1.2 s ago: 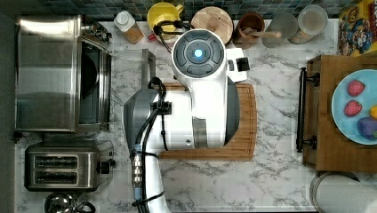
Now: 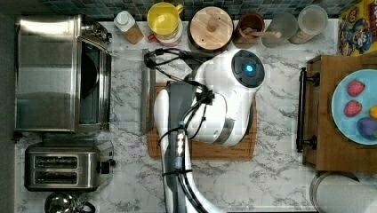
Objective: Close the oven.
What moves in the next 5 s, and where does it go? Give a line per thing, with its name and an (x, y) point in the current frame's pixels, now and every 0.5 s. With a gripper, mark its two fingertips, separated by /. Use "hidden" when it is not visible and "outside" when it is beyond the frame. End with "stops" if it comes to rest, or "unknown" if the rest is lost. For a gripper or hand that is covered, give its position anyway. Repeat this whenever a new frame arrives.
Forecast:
glass oven door with metal handle: (131, 90) (131, 90) (131, 90) (131, 90) (131, 90) (131, 90) (131, 90) (129, 90) (126, 89) (122, 88) (117, 88)
gripper: (183, 93)/(178, 92) (189, 94)/(185, 94) (183, 91)/(178, 91) (168, 95)/(165, 94) (158, 99)/(154, 98) (157, 97)/(154, 97) (157, 96)/(153, 95) (154, 95)/(150, 95) (146, 93)/(141, 93) (138, 90)/(133, 90) (127, 90)/(122, 91)

